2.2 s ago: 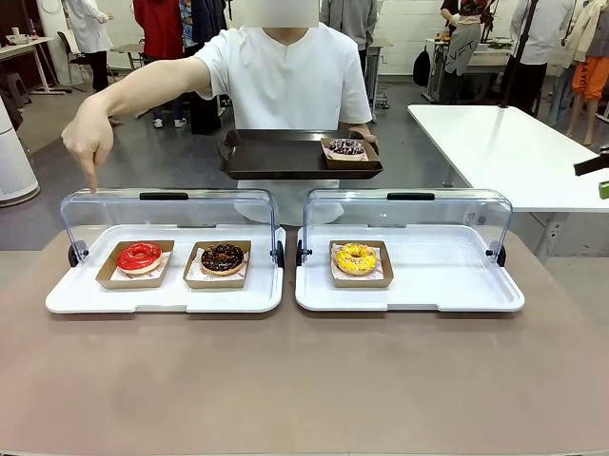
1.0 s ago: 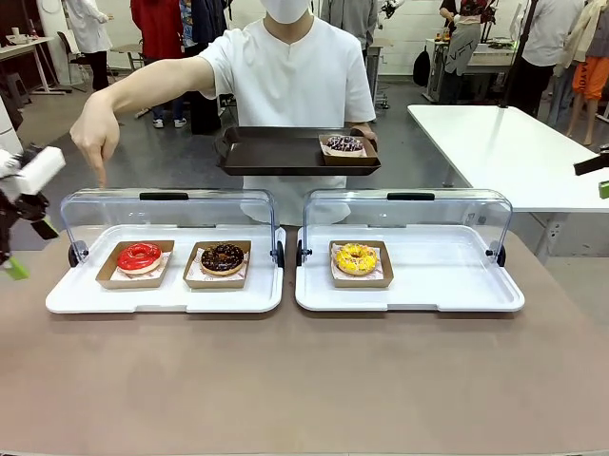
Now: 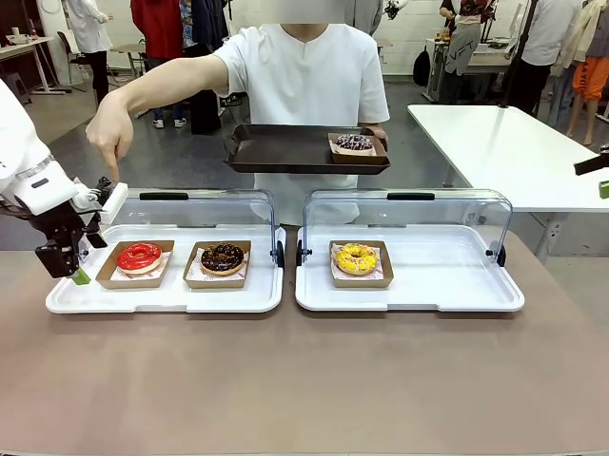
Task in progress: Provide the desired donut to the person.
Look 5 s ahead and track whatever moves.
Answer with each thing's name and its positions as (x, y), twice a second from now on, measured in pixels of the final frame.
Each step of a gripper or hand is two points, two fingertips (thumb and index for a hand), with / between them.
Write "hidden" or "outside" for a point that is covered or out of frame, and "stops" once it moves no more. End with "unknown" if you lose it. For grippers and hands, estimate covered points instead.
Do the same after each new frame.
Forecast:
robot's left gripper: (84, 282)/(101, 249) (84, 283)/(102, 250) (85, 287)/(103, 254) (86, 298)/(104, 266) (88, 296)/(106, 265) (92, 296)/(108, 266) (94, 300)/(110, 269) (97, 301)/(113, 271) (102, 299)/(114, 276) (105, 291)/(110, 283) (107, 286)/(107, 286)

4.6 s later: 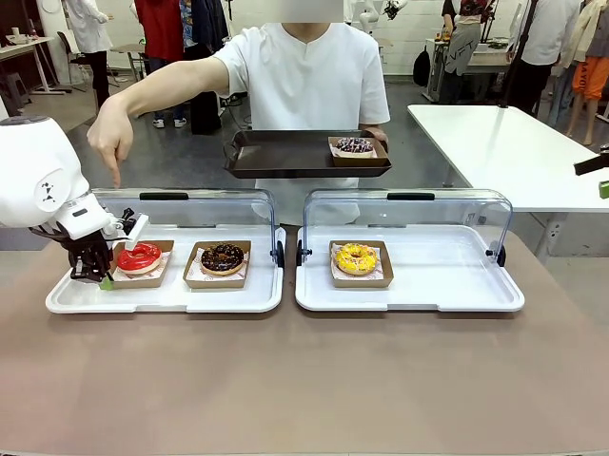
red glazed donut in paper box: (136, 263) (136, 264) (122, 261) (99, 232) (97, 192) (96, 178) (96, 180) (96, 180) (97, 180) (98, 163) (122, 130)
dark serving tray: (307, 155) (307, 155) (307, 155) (304, 157) (302, 157) (296, 158) (288, 168) (284, 176) stops
white-drizzled chocolate donut in paper box: (358, 151) (358, 151) (359, 152) (356, 152) (354, 153) (352, 154) (350, 165) (349, 173) stops
hand on the left: (121, 161)/(118, 188) (120, 156)/(117, 183) (143, 131)/(133, 148) (220, 142)/(215, 158) (229, 143)/(223, 158) (226, 143)/(218, 157) (213, 150)/(203, 164) (208, 157)/(197, 170) stops
hand on the right: (385, 139)/(379, 147) (385, 139)/(379, 147) (386, 140)/(380, 147) (383, 141)/(381, 149) (381, 141)/(382, 152) (381, 140)/(385, 153) (382, 148)/(386, 161) (380, 154)/(385, 167) stops
robot's left gripper: (106, 290)/(109, 285) (107, 286)/(107, 286) (81, 273)/(81, 273) (53, 241)/(53, 240) (46, 193)/(47, 193) (43, 188)/(43, 188) (45, 188)/(45, 188) (44, 188)/(45, 188) (44, 188)/(45, 188) (47, 177)/(47, 177) (64, 114)/(64, 114)

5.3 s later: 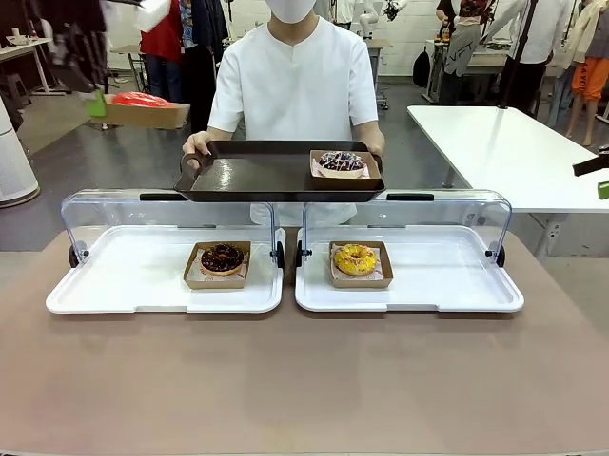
red glazed donut in paper box: (141, 111) (194, 135) (225, 140) (236, 154) (238, 159) (238, 162) (237, 165) (237, 165) (235, 166) (236, 162) (255, 153)
dark serving tray: (280, 172) (279, 172) (279, 174) (279, 174) (280, 174) (278, 174) (276, 175) (276, 175) (276, 176) (278, 172) (297, 161)
white-drizzled chocolate donut in paper box: (344, 169) (344, 169) (344, 171) (344, 171) (344, 171) (343, 171) (341, 172) (340, 171) (340, 171) (341, 166) (355, 154)
hand on the left: (207, 153)/(196, 167) (206, 153)/(196, 167) (204, 155)/(194, 168) (204, 155)/(194, 168) (205, 156)/(195, 170) (204, 156)/(194, 171) (202, 157)/(192, 173) (201, 157)/(192, 174) (199, 156)/(190, 175) (197, 151)/(190, 170) (214, 144)/(209, 162)
hand on the right: (375, 152)/(380, 164) (375, 152)/(380, 164) (374, 153)/(380, 165) (374, 153)/(380, 165) (375, 154)/(380, 166) (372, 154)/(377, 166) (369, 154)/(375, 166) (368, 153)/(374, 166) (366, 152)/(373, 165) (367, 148)/(374, 162) (374, 137)/(380, 148)
robot's left gripper: (99, 113)/(99, 113) (164, 136)/(164, 136) (198, 144)/(198, 144) (210, 160)/(210, 160) (213, 168)/(213, 168) (211, 171)/(215, 162) (210, 174)/(216, 163) (205, 176)/(217, 156) (198, 175)/(212, 154) (151, 155)/(174, 136) (75, 169)/(104, 142)

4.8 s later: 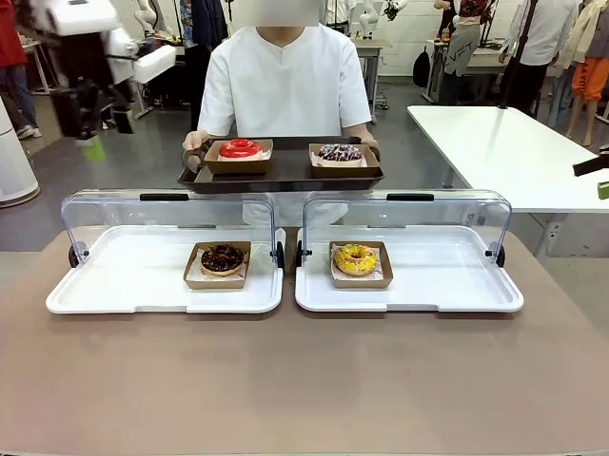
red glazed donut in paper box: (239, 156) (279, 148) (336, 143) (396, 133) (437, 129) (469, 140) (496, 151) (511, 154) (517, 160) (523, 165) (524, 166)
dark serving tray: (281, 165) (322, 153) (371, 145) (414, 132) (442, 125) (470, 135) (494, 146) (508, 149) (513, 155) (519, 160) (520, 162)
white-drizzled chocolate donut in paper box: (344, 160) (372, 145) (408, 130) (438, 115) (443, 108) (462, 121) (483, 131) (496, 135) (501, 140) (507, 145) (508, 146)
hand on the left: (201, 144)/(193, 162) (235, 144)/(234, 160) (293, 143)/(302, 157) (368, 141)/(375, 149) (423, 140)/(430, 146) (463, 150)/(470, 157) (493, 161)/(501, 167) (509, 164)/(517, 169) (518, 168)/(525, 173) (526, 172)/(533, 177) (528, 173)/(535, 178)
hand on the right: (369, 143)/(375, 156) (382, 128)/(388, 136) (399, 115)/(405, 120) (412, 103)/(420, 102) (417, 99)/(422, 104) (430, 106)/(430, 113) (455, 121)/(450, 127) (468, 126)/(463, 133) (474, 131)/(468, 137) (480, 135)/(473, 141) (481, 136)/(474, 142)
robot's left gripper: (100, 158)/(129, 134) (56, 185)/(86, 156) (50, 190)/(80, 162) (51, 190)/(80, 162) (44, 186)/(70, 158) outside outside outside outside stops

